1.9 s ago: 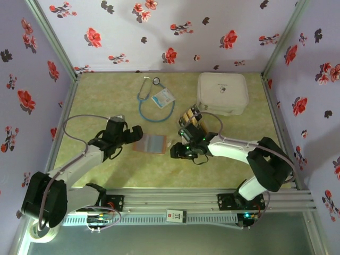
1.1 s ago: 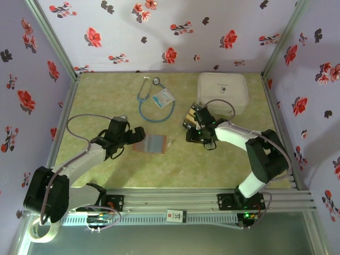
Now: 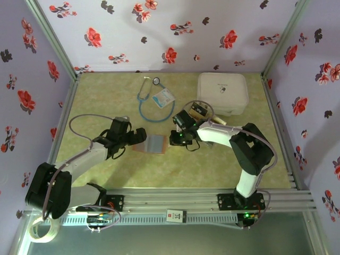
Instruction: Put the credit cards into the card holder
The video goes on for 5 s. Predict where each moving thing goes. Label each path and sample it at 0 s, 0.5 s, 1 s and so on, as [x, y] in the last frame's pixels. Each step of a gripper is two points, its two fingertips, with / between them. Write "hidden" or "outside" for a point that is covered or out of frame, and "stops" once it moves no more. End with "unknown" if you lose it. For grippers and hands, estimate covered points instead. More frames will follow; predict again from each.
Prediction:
brown card holder with clear sleeves: [150, 144] [156, 146] [160, 148] stops
black VIP credit card: hidden hidden hidden hidden hidden [186, 126] [186, 127] [185, 127] [183, 128] [179, 127] [174, 130]
robot's left gripper: [126, 138]/[143, 133] [127, 138]/[144, 134] [128, 139]/[145, 135] [128, 139]/[145, 135] [128, 139]/[145, 135] [128, 139]/[145, 135] [128, 139]/[145, 135] [128, 139]/[145, 135] [128, 139]/[145, 135] [128, 139]/[145, 136] [131, 141]/[148, 138]
robot's right gripper: [172, 142]/[174, 143] [182, 147]/[182, 147] [181, 129]/[189, 129] [187, 126]/[195, 123] [187, 127]/[194, 123] [188, 129]/[195, 125] [188, 130]/[193, 127] [190, 129]/[192, 128] [190, 128]/[190, 128] [183, 122]/[183, 122] [175, 132]/[175, 132]

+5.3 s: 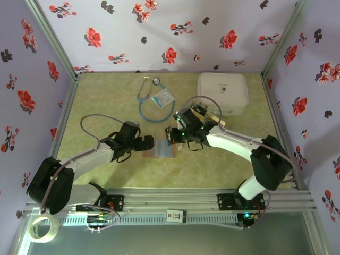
black VIP credit card: [169, 136] [175, 134] [180, 132] [175, 135] [171, 137] [169, 138] [167, 140] [165, 141] [165, 142] [164, 143] [164, 146]
robot's left gripper: [134, 143]/[151, 141] [140, 148]/[157, 147] [148, 150]/[165, 150] [136, 146]/[154, 145] [135, 145]/[153, 146] [133, 148]/[151, 149] stops
robot's right gripper: [172, 137]/[172, 137] [181, 132]/[181, 132] [182, 132]/[182, 132] [178, 135]/[178, 135] [174, 138]/[174, 138] [172, 140]/[172, 140] [170, 141]/[170, 141] [169, 143]/[169, 143] [168, 144]/[168, 144] [167, 144]/[167, 144] [168, 148]/[168, 148]

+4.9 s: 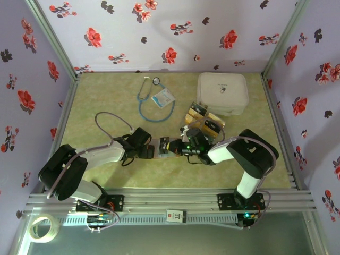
robot's right gripper: [168, 147]/[168, 147] [167, 148]/[167, 148] [168, 150]/[168, 150] [167, 150]/[167, 150] [167, 150]/[167, 150] [164, 149]/[167, 150] [164, 149]/[168, 150] [166, 146]/[174, 147] [174, 142]/[177, 142] [177, 148]/[178, 148] [176, 149]/[177, 148]

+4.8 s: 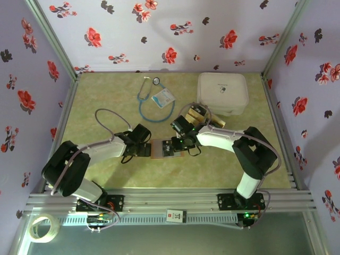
robot's right gripper: [176, 147]/[177, 147] [175, 148]/[176, 148] [173, 148]/[174, 148] [175, 146]/[177, 145] [166, 157]/[167, 157] [164, 158]/[164, 158] [163, 154]/[163, 154] [170, 145]/[174, 144] [175, 146]/[176, 146] stops

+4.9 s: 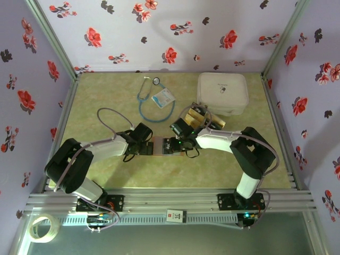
black VIP credit card: [168, 146] [166, 146] [163, 146] [159, 146] stops
robot's left gripper: [130, 148]/[148, 149] [130, 148]/[149, 148] [131, 148]/[149, 149] [131, 147]/[149, 148] [125, 147]/[144, 147] [127, 149]/[145, 149] [128, 149]/[146, 149] [128, 148]/[146, 149] [123, 148]/[142, 148] [124, 147]/[143, 147] [130, 140]/[149, 140]
robot's right gripper: [175, 147]/[175, 147] [173, 147]/[174, 147] [170, 146]/[170, 146] [165, 146]/[166, 146] [165, 144]/[166, 144] [166, 146]/[167, 146] [164, 149]/[164, 149] [161, 149]/[162, 149] [166, 142]/[167, 142] [165, 141]/[166, 141] [176, 137]/[177, 137]

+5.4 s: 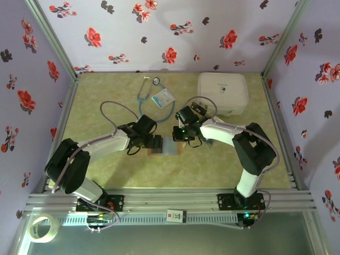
robot's left gripper: [139, 141]/[157, 142] [143, 142]/[161, 143] [144, 145]/[162, 146] [148, 145]/[165, 147] [147, 146]/[165, 148] [147, 146]/[164, 148] [147, 146]/[164, 148] [147, 146]/[164, 148] [147, 146]/[164, 148] [132, 135]/[151, 134] [125, 140]/[144, 138]
robot's right gripper: [175, 138]/[176, 138] [174, 140]/[174, 140] [171, 141]/[172, 141] [171, 141]/[171, 141] [170, 141]/[171, 141] [169, 136]/[175, 136] [170, 138]/[176, 139] [169, 139]/[175, 140] [166, 138]/[171, 139] [158, 140]/[164, 141] [149, 141]/[156, 142]

